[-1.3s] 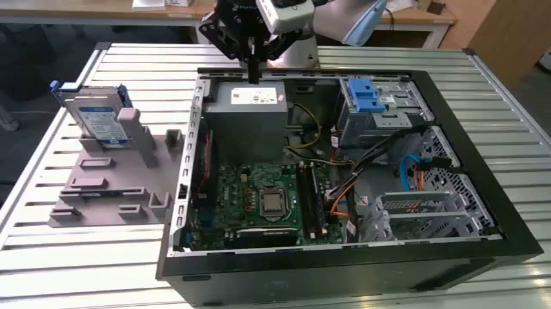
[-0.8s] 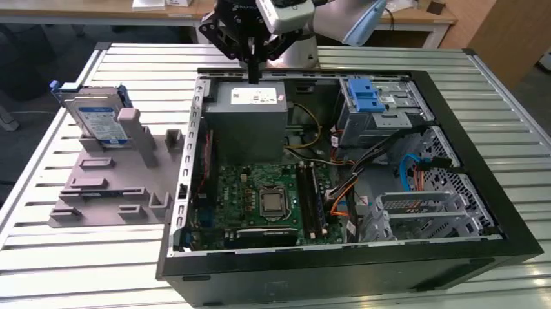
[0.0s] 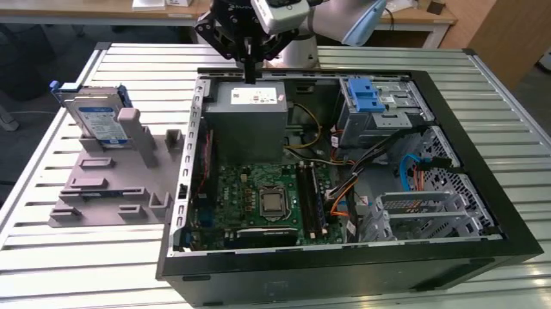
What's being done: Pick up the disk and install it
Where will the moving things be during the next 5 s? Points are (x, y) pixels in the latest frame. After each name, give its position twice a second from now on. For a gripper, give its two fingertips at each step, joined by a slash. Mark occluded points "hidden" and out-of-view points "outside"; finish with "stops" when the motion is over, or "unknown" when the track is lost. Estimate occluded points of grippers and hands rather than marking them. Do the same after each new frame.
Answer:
gripper: (252, 82)/(251, 82) (247, 82)/(247, 82) (243, 82)/(242, 82) (239, 82)/(239, 82) (236, 82)/(235, 82) (233, 82)/(232, 82) (229, 83)/(229, 83) (224, 83)/(224, 83) (219, 83)/(219, 83) (215, 83)/(214, 83) (207, 84)/(207, 84)

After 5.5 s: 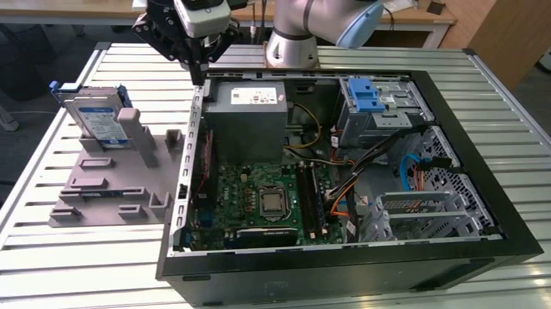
gripper: (202, 84)/(201, 84) (200, 84)/(199, 84) (196, 84)/(196, 84) (194, 84)/(193, 84) (191, 85)/(191, 85) (189, 85)/(188, 85) (186, 85)/(186, 85) (184, 86)/(183, 86) (181, 86)/(181, 86) (174, 86)/(174, 86) (168, 84)/(168, 84)

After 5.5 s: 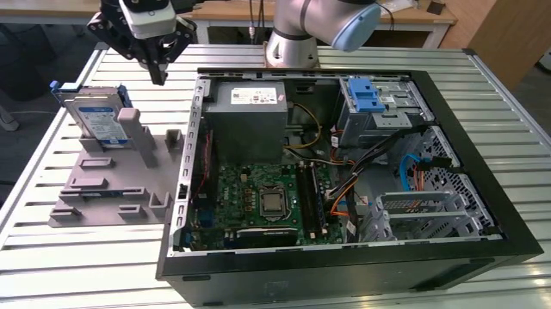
gripper: (163, 83)/(162, 83) (158, 83)/(157, 83) (153, 83)/(153, 82) (152, 83)/(152, 82) (151, 83)/(151, 82) (149, 83)/(148, 82) (146, 83)/(146, 83) (143, 83)/(142, 82) (140, 82)/(140, 82) (137, 82)/(137, 82) (134, 82)/(134, 82)

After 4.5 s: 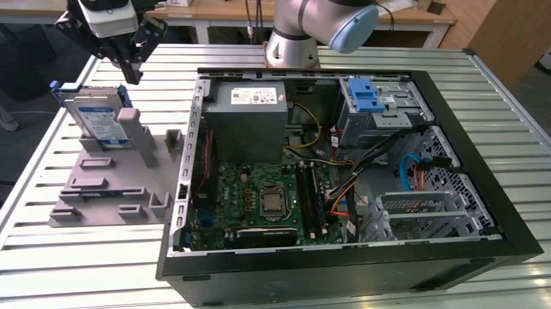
gripper: (137, 82)/(137, 82) (134, 82)/(134, 82) (131, 82)/(130, 82) (127, 80)/(126, 80) (123, 79)/(123, 79) (119, 78)/(119, 78) (115, 77)/(115, 77) (111, 77)/(111, 77) (107, 76)/(107, 76) (104, 75)/(104, 75) (101, 74)/(100, 74)

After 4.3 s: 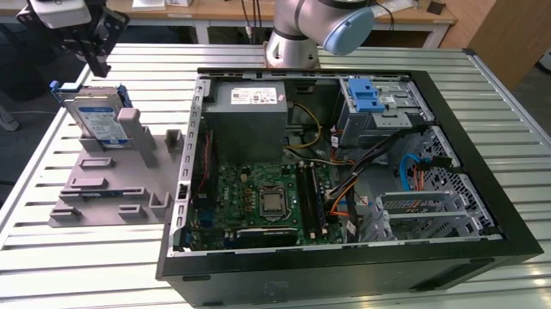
gripper: (105, 75)/(105, 75) (102, 75)/(102, 74) (99, 74)/(98, 74) (95, 73)/(95, 73) (92, 72)/(92, 72) (89, 71)/(89, 71) (86, 70)/(86, 70) (83, 70)/(83, 70) (80, 69)/(79, 69) (77, 69)/(76, 69) (72, 69)/(72, 69)

